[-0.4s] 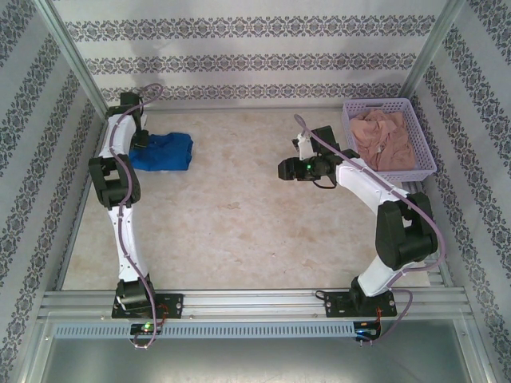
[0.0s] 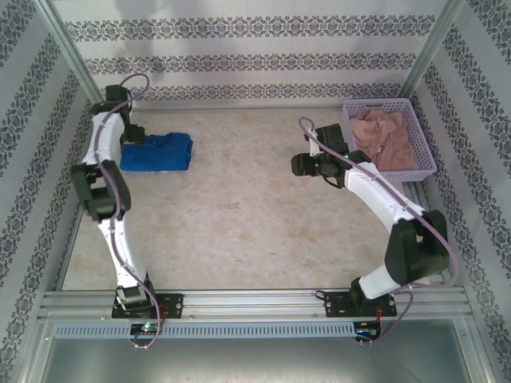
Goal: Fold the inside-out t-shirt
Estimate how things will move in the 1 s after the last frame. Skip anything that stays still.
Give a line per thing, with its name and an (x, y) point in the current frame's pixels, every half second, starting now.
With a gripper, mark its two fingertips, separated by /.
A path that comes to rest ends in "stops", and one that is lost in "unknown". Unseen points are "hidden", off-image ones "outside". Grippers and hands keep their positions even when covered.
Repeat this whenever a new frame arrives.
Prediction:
robot's left gripper: (111, 142)/(136, 143) (122, 176)/(150, 166) (137, 186)/(163, 179)
robot's right gripper: (296, 165)/(313, 164) (332, 167)/(361, 168) (332, 174)/(360, 174)

